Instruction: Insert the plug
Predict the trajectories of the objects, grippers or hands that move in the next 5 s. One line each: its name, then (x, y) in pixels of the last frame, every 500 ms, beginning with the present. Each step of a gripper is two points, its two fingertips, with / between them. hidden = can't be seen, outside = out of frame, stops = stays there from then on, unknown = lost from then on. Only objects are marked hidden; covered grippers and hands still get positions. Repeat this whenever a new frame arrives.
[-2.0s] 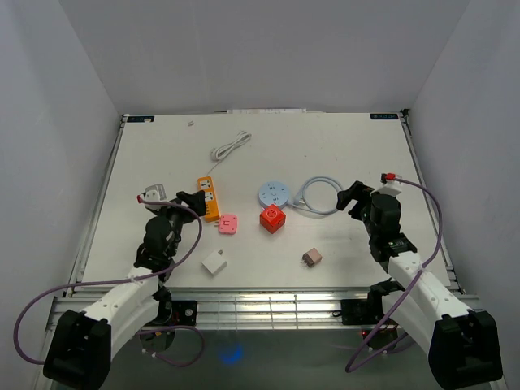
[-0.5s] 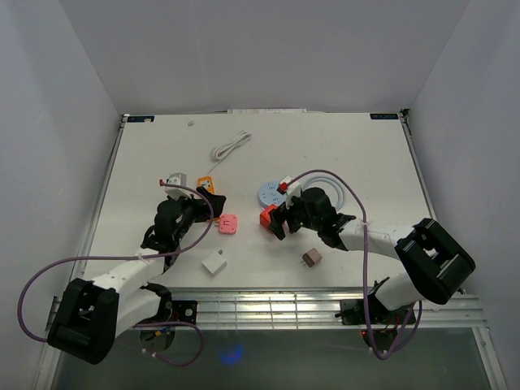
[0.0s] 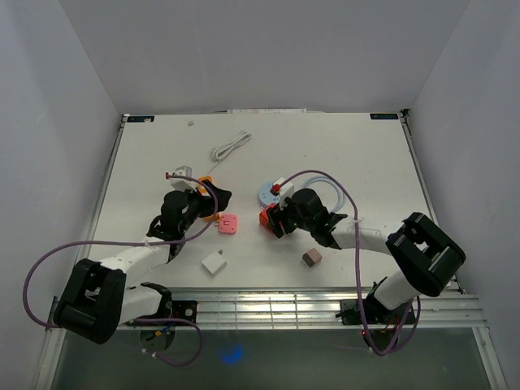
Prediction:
red cube plug adapter: (271, 218) (263, 239) (261, 232) (257, 218) (253, 211) (250, 210) (249, 210) stops
robot's left gripper: (211, 197)/(230, 192) (223, 200)/(240, 192) (230, 200)/(246, 193) (232, 203)/(247, 196) (236, 208)/(250, 198) (243, 214)/(255, 201) (248, 212)/(255, 202) (249, 213)/(256, 204) (249, 213)/(255, 201) stops
robot's right gripper: (267, 224)/(279, 213) (262, 247)/(267, 231) (260, 240)/(265, 223) (255, 225)/(263, 210) (251, 219)/(260, 204) (248, 219)/(256, 204) (247, 218)/(255, 203) (242, 216)/(253, 196) (243, 220)/(255, 200) (242, 215)/(254, 194) (245, 213)/(259, 194)

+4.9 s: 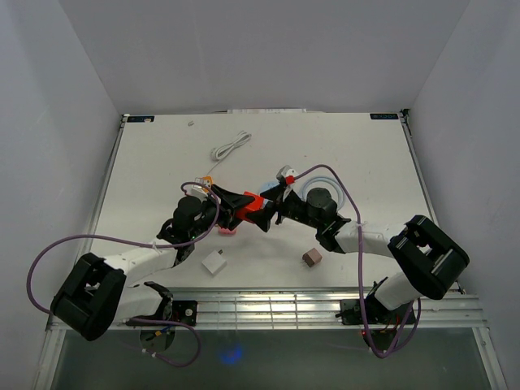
red cube plug adapter: (249, 206) (249, 206) (249, 206) (255, 204) (269, 197) (276, 198) (277, 202) (273, 198) (275, 202) stops
orange power strip: (209, 199) (209, 199) (209, 199) (209, 199) (209, 199) (209, 199) (211, 201) (228, 207) stops
pink plug adapter: (227, 223) (227, 223) (227, 223) (227, 223) (227, 223) (228, 223) (229, 224) (248, 232) stops
robot's left gripper: (250, 211)/(254, 198) (250, 211)/(253, 198) (250, 211)/(254, 198) (242, 211)/(248, 194) (202, 191)/(214, 172) (181, 187)/(194, 168) (202, 177)/(205, 174) (244, 176)/(247, 174) (255, 187)/(260, 184) (235, 168)/(248, 162) (202, 141)/(215, 132)
robot's right gripper: (245, 213)/(259, 194) (244, 217)/(256, 199) (245, 215)/(253, 201) (248, 214)/(258, 201) (264, 205)/(278, 194) (271, 206)/(285, 195) (272, 212)/(285, 200) (270, 208)/(282, 195) (273, 214)/(286, 201) stops

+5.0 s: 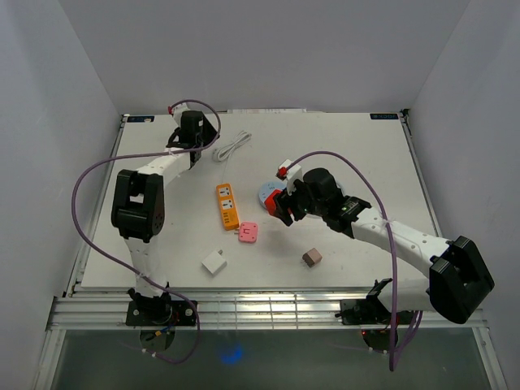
red cube plug adapter: (276, 203) (275, 204) (274, 201) (269, 201) (269, 202) (265, 201) (256, 202) (252, 201) (261, 196) stops
orange power strip: (227, 206) (227, 206) (233, 210) (238, 212) (240, 214) stops
robot's left gripper: (202, 141)/(215, 132) (211, 153)/(221, 145) (248, 159)/(258, 154) (272, 171)/(282, 167) (280, 179)/(294, 174) (233, 162)/(249, 150) (223, 199)/(240, 187) (212, 202)/(228, 190) (217, 199)/(232, 189) (222, 197)/(236, 188) (223, 198)/(236, 189)
robot's right gripper: (274, 213)/(286, 200) (273, 213)/(286, 200) (273, 214)/(285, 200) (268, 210)/(279, 196) (267, 210)/(278, 197) (261, 208)/(272, 195) (248, 208)/(260, 197) (247, 210)/(259, 199) (255, 203)/(268, 192) (260, 202)/(273, 190) (258, 200)/(270, 188)

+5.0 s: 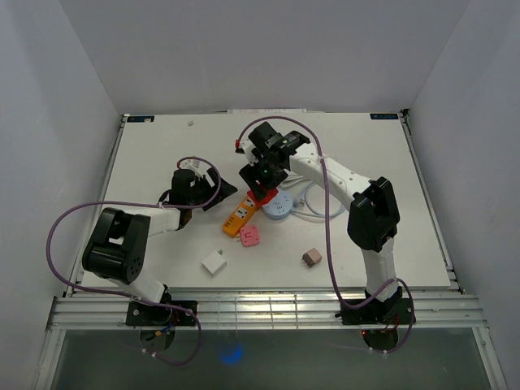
red cube plug adapter: (262, 193) (287, 201) (287, 206) (286, 205) (284, 205) (285, 204) (287, 203) (285, 203) (292, 209) (301, 217) (301, 220)
round blue power socket: (277, 206) (277, 206) (277, 206) (277, 206) (277, 206) (278, 205) (279, 205) (279, 204) (284, 209) (291, 217) (291, 220)
robot's left gripper: (223, 198)/(236, 189) (231, 199)/(246, 192) (232, 199)/(248, 194) (232, 197)/(247, 192) (232, 197)/(247, 192) (232, 200)/(248, 195) (234, 200)/(249, 195) (236, 201)/(251, 196) (236, 200)/(252, 196) (235, 200)/(251, 196) (233, 196)/(251, 193)
robot's right gripper: (258, 199)/(270, 188) (280, 208)/(295, 199) (280, 213)/(295, 204) (278, 213)/(293, 205) (278, 212)/(293, 204) (279, 209)/(296, 202) (280, 210)/(296, 202) (279, 209)/(294, 201) (280, 209)/(295, 200) (294, 224)/(307, 212) (292, 230)/(311, 214)

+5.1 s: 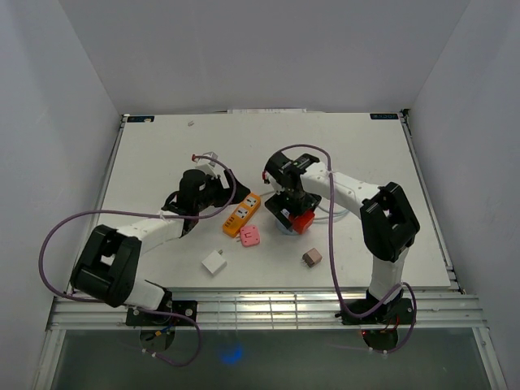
orange power strip: (241, 214) (241, 214) (241, 214) (239, 210) (231, 195) stops
robot's left gripper: (230, 193)/(249, 190) (228, 190)/(247, 190) (238, 203)/(258, 202) (248, 223)/(266, 220) (238, 216)/(256, 207) (228, 208)/(247, 200) (228, 207)/(245, 198) (244, 192)/(261, 185) stops
robot's right gripper: (290, 230)/(310, 213) (286, 221)/(306, 206) (275, 225)/(293, 208) (275, 215)/(293, 196) (274, 223)/(290, 202) (268, 235)/(279, 212) (265, 234)/(279, 212) (286, 209)/(312, 211) (295, 208)/(319, 220) (296, 208)/(318, 224) (293, 207)/(315, 224)

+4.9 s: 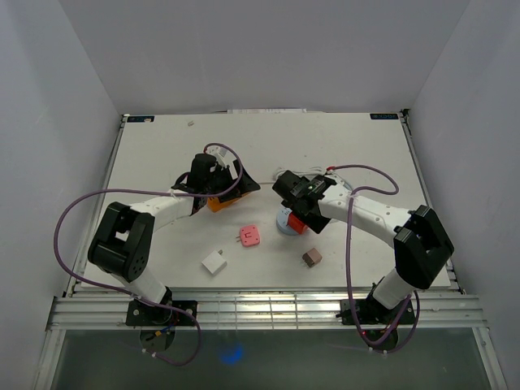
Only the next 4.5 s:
red cube plug adapter: (300, 221) (297, 220) (288, 223) (285, 215) (283, 207) (273, 210) (269, 208) stops
round blue power socket: (292, 221) (289, 221) (277, 229) (277, 224) (276, 218) (269, 225) (263, 222) stops
robot's left gripper: (242, 194)/(259, 187) (239, 195)/(256, 188) (229, 192)/(247, 186) (230, 190)/(247, 185) (232, 194)/(250, 189) (234, 192)/(251, 188) (234, 194)/(251, 190) (232, 196)/(249, 192) (227, 209)/(245, 211) (232, 212)/(250, 224)
robot's right gripper: (293, 207)/(315, 224) (293, 209)/(309, 220) (278, 218)/(295, 214) (273, 213)/(284, 200) (279, 203)/(289, 191) (268, 212)/(274, 199) (263, 201)/(273, 182) (261, 228)/(272, 206) (271, 220)/(286, 200) (275, 214)/(291, 196)

